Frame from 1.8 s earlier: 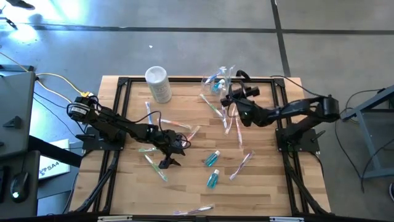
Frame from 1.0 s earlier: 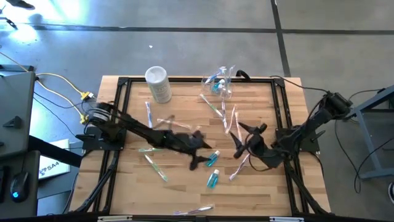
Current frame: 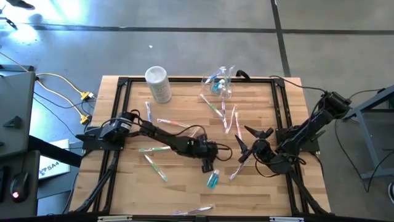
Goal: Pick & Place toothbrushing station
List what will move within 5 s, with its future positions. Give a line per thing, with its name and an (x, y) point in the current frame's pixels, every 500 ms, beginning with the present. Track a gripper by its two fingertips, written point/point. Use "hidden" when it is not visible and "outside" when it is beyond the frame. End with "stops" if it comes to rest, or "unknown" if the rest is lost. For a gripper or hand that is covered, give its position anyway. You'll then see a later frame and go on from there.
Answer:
blue mouthwash bottle: hidden hidden (217, 175) (219, 183) (216, 189) (216, 190) (218, 186) (216, 189) (217, 186) (216, 186) (214, 184)
robot's left gripper: (210, 152)/(211, 159) (214, 148)/(214, 154) (225, 173)/(221, 181) (226, 183)/(221, 190) (226, 185)/(222, 193) (225, 188)/(220, 195) (226, 187)/(221, 194) (224, 189)/(219, 195) (225, 183)/(220, 190) (225, 183)/(220, 190) (226, 179)/(217, 192)
robot's right gripper: (236, 135)/(244, 127) (230, 145)/(236, 134) (226, 170)/(225, 156) (224, 177)/(222, 163) (216, 186)/(213, 172) (213, 183)/(210, 170) (215, 187)/(211, 174) (216, 194)/(212, 181) (215, 194)/(209, 181) (211, 189)/(210, 185) (210, 185)/(209, 182)

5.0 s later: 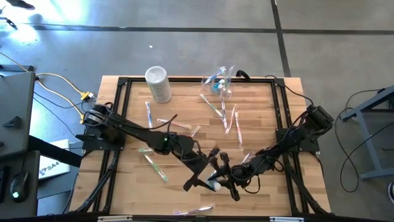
blue mouthwash bottle: (214, 184) (215, 173) (217, 164) (216, 158) (215, 157) (215, 156) (214, 143) (213, 101) (215, 81) (215, 77) (213, 76)
robot's left gripper: (226, 179)/(217, 192) (223, 161)/(216, 178) (221, 155)/(216, 171) (221, 151)/(218, 167) (221, 150)/(220, 160) (220, 155)/(219, 160) (220, 145)/(219, 150) (217, 97)/(218, 101) (219, 78)/(220, 81) (216, 73)/(218, 75) (214, 71)/(216, 73)
robot's right gripper: (210, 185)/(209, 182) (211, 170)/(211, 166) (213, 162)/(214, 159) (211, 155)/(212, 152) (211, 155)/(212, 152) (211, 156)/(213, 151) (217, 154)/(226, 140) (223, 149)/(235, 137) stops

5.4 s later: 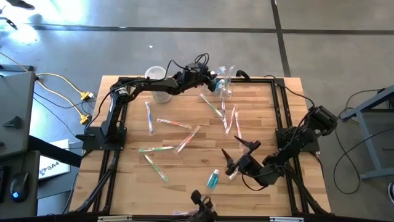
blue mouthwash bottle: (212, 76) (214, 79) (216, 83) (216, 85) hidden hidden (215, 88) stops
wrapped orange toothbrush: (175, 123) (175, 123) (175, 123) (175, 123) (175, 123) (175, 123) (175, 123) (175, 123) (175, 123) (175, 123) (187, 113)
robot's left gripper: (215, 73)/(217, 74) (214, 76)/(216, 78) (217, 80)/(220, 81) (217, 80)/(221, 84) (219, 79)/(223, 83) (216, 89)/(217, 96) (182, 120)/(181, 126) (178, 125)/(177, 131) (180, 123)/(179, 129) (180, 126)/(179, 128) (189, 117)/(189, 117)

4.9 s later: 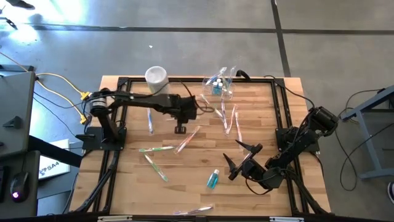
wrapped orange toothbrush: (184, 117) (201, 101) (207, 75) (206, 71) (205, 69) (208, 67) (214, 64) (215, 67) (214, 69) stops
robot's left gripper: (187, 120)/(187, 120) (205, 101)/(205, 101) (209, 73)/(209, 73) (207, 67)/(207, 67) (205, 65)/(205, 65) (209, 63)/(209, 63) (216, 59)/(216, 59) (216, 64)/(216, 64) (214, 65)/(214, 65) stops
robot's right gripper: (224, 153)/(235, 141) (225, 156)/(236, 143) (226, 159)/(237, 146) (226, 160)/(237, 147) (227, 161)/(237, 147) (226, 160)/(237, 146) (227, 161)/(237, 147) (227, 161)/(237, 148) stops

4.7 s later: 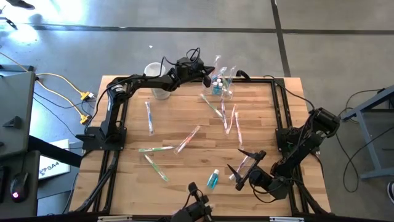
robot's left gripper: (214, 67)/(214, 67) (214, 67)/(214, 68) (214, 67)/(216, 70) (208, 83)/(209, 89) (165, 113)/(167, 118) (149, 106)/(152, 110) (144, 114)/(149, 116) (148, 115)/(153, 116) (149, 116)/(153, 116) (148, 116)/(153, 116) (147, 119)/(151, 120)
robot's right gripper: (228, 164)/(238, 150) (228, 164)/(238, 150) (228, 164)/(238, 150) (229, 165)/(239, 151) (227, 164)/(237, 150) (223, 164)/(233, 149) (218, 162)/(227, 147) (213, 159)/(221, 144) (212, 158)/(218, 143) stops

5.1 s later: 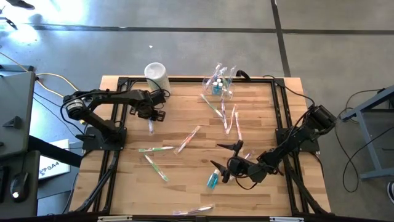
wrapped blue toothbrush: (150, 118) (166, 122) (181, 126) (193, 141) (200, 157) (204, 154) (209, 143) (219, 115) (229, 88) (231, 81) (230, 81)
robot's left gripper: (147, 119)/(151, 121) (151, 122)/(152, 122) (171, 118)/(171, 118) (196, 151)/(196, 151) (205, 158)/(205, 158) (206, 156)/(206, 156) (207, 150)/(205, 158) (205, 150)/(203, 160) (203, 150)/(201, 160) stops
robot's right gripper: (211, 160)/(217, 145) (210, 173)/(212, 156) (209, 173)/(211, 156) (208, 165)/(213, 148) (203, 164)/(205, 148) (204, 155)/(204, 154) (213, 142)/(213, 142) (234, 103)/(235, 103) (235, 79)/(236, 79) (232, 79)/(233, 78) (227, 84)/(232, 81)

